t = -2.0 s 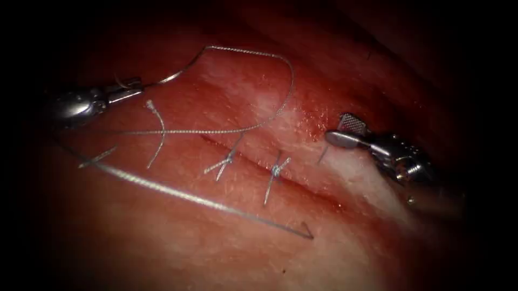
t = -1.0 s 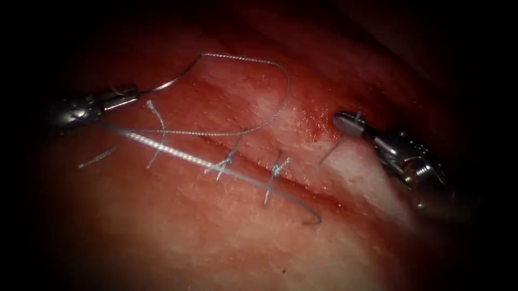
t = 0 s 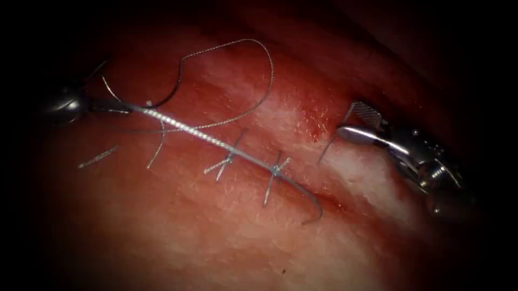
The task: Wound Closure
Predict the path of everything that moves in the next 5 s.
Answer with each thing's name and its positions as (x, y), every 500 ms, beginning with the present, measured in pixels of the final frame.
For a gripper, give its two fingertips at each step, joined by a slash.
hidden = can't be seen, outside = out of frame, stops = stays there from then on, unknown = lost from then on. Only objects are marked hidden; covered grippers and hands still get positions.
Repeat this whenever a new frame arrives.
curved suture needle: (146, 97) (147, 97) (147, 97) (147, 97) (147, 97) (149, 98) (146, 104) (150, 105) (153, 106) (147, 102) (149, 95)
long braided suture thread: (220, 129) (217, 128) (215, 129) (220, 134) (225, 128) (252, 123) (285, 112) (282, 112) (292, 126) (300, 142) (297, 136)
left gripper: (107, 62)/(131, 112) (105, 103)/(110, 158) (114, 117)/(112, 155) (124, 120)/(123, 135) (125, 113)/(125, 121) (182, 106)/(183, 115) (247, 105)/(249, 114) (265, 132)/(267, 139) (266, 151)/(267, 159) (258, 157)/(259, 164) (265, 93)/(266, 103)
right gripper: (338, 130)/(354, 104) (343, 136)/(357, 108) (344, 140)/(359, 111) (344, 141)/(359, 113) (368, 147)/(382, 116) (343, 143)/(348, 131) (288, 160)/(292, 151) (261, 150)/(264, 140) (251, 120)/(273, 78) (264, 141)/(287, 97) (268, 169)/(285, 126)

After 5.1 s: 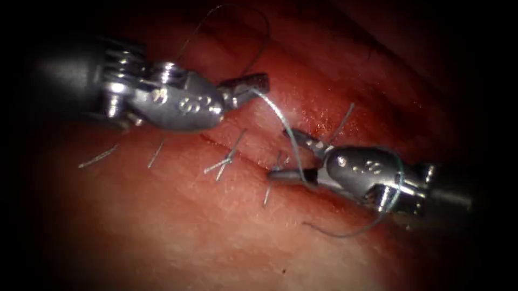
curved suture needle: (150, 93) (155, 90) (160, 86) (162, 83) (163, 81) (163, 79) (163, 79) (161, 80) (174, 94) (201, 74) (206, 70)
long braided suture thread: (295, 133) (298, 134) (300, 135) (302, 138) (303, 143) (303, 145) (301, 139) (296, 129) (308, 113) (308, 79) (308, 79)
left gripper: (267, 77)/(269, 87) (278, 91)/(280, 100) (289, 105)/(290, 114) (290, 126)/(291, 134) (283, 151)/(285, 158) (280, 170)/(282, 177) (291, 167)/(292, 175) (282, 154)/(284, 161) (279, 62)/(280, 70) outside outside
right gripper: (268, 175)/(284, 132) (264, 180)/(277, 131) (259, 185)/(271, 131) (274, 181)/(284, 136) (301, 171)/(311, 145) (321, 162)/(333, 149) (332, 144)/(356, 127) (313, 124)/(333, 109) (335, 141)/(341, 136) (325, 180)/(331, 173) (304, 225)/(310, 218)

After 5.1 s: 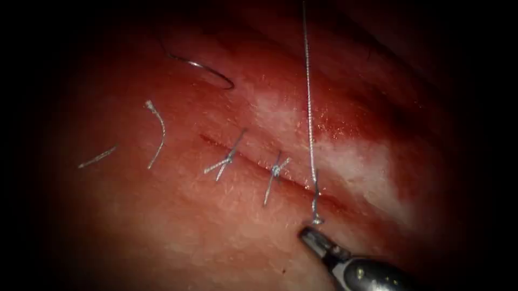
curved suture needle: (206, 70) (205, 70) (205, 70) (205, 69) (209, 69) (219, 73) (217, 81) stops
long braided suture thread: (308, 81) (312, 93) (312, 97) (313, 99) (318, 107) (308, 115) (308, 136) (308, 134) (306, 130) stops
left gripper: outside outside outside outside outside (265, 96)/(265, 104) (259, 158)/(259, 166) (277, 165)/(277, 173) (279, 147)/(279, 155) (281, 134)/(281, 142) (279, 130)/(279, 139)
right gripper: (299, 234)/(306, 227) (286, 268)/(292, 261) (281, 284)/(287, 277) (283, 288)/(290, 282) (299, 279)/(306, 270) (302, 249)/(312, 221) (293, 172)/(297, 166) (278, 155)/(281, 147) (276, 186)/(274, 179) (286, 214)/(282, 206) (303, 244)/(281, 217)

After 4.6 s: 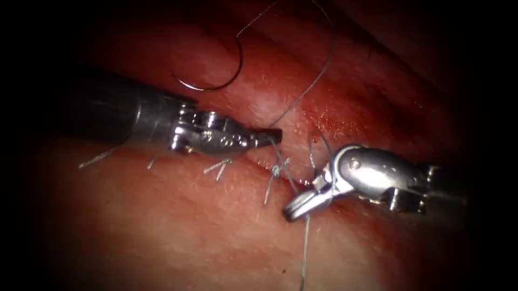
curved suture needle: (217, 78) (217, 78) (217, 78) (217, 78) (218, 77) (224, 77) (233, 77) (239, 78) (243, 73) (246, 71) (248, 71)
long braided suture thread: (304, 129) (306, 131) (305, 135) (301, 140) (297, 155) (290, 171) (271, 184) (249, 196) (218, 207) (205, 213) (204, 216)
left gripper: (282, 132)/(281, 140) (278, 130)/(278, 138) (276, 132)/(275, 141) (266, 141)/(265, 150) (245, 171)/(245, 180) (211, 207)/(211, 216) (159, 227)/(159, 237) (113, 240)/(113, 250) (75, 253)/(76, 263) outside outside
right gripper: (288, 219)/(284, 212) (306, 250)/(280, 218) (319, 264)/(288, 231) (307, 265)/(287, 244) (303, 254)/(298, 249) (317, 225)/(314, 219) (334, 178)/(333, 172) (349, 167)/(349, 162) (351, 175)/(351, 169) (351, 176)/(351, 171) (348, 167)/(348, 162)

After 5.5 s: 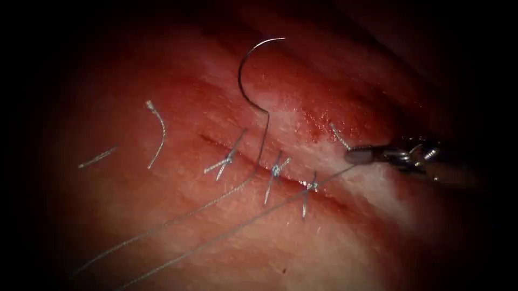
curved suture needle: (250, 71) (243, 85) (235, 98) (229, 113) (228, 121) (228, 123) (237, 124) (252, 122) (256, 123) stops
long braided suture thread: (202, 218) (254, 190) (305, 161) (343, 135) (347, 128) (356, 131) (360, 146) (351, 153) (342, 155) (338, 161) (334, 167)
left gripper: outside outside outside (304, 68)/(304, 82) (305, 44)/(305, 56) (332, 44)/(331, 56) (342, 73)/(341, 83) (333, 117)/(334, 125) (318, 149)/(321, 157) (289, 164)/(291, 173) (259, 179)/(261, 189)
right gripper: (346, 158)/(346, 154) (362, 165)/(369, 147) (379, 172)/(393, 141) (382, 173)/(398, 140) (413, 144)/(417, 139) (380, 139)/(383, 133) (345, 135)/(349, 127) (332, 130)/(342, 111) (318, 137)/(334, 105) (327, 149)/(342, 123) (336, 162)/(350, 141)

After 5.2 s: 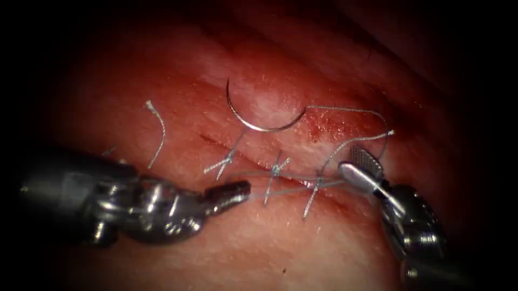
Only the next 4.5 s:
curved suture needle: (259, 120) (259, 120) (257, 120) (258, 120) (258, 121) (259, 122) (260, 121) (260, 121) (259, 118) (262, 108)
long braided suture thread: (332, 170) (333, 168) (338, 165) (339, 162) (334, 159) (328, 156) (326, 168) (324, 180) (322, 189) (319, 188)
left gripper: (248, 185)/(249, 196) (254, 184)/(256, 194) (276, 183)/(278, 192) (278, 173)/(281, 182) (255, 158)/(258, 168) (232, 143)/(235, 154) (233, 168)/(235, 178) (233, 192)/(236, 203) (233, 212)/(236, 222) (228, 213)/(231, 224)
right gripper: (340, 167)/(354, 148) (362, 167)/(369, 157) (379, 162)/(383, 155) (381, 153)/(387, 147) (384, 143)/(392, 133) (388, 133)/(397, 120) (341, 133)/(348, 122) (295, 133)/(299, 125) (254, 131)/(256, 124) (244, 141)/(253, 105)

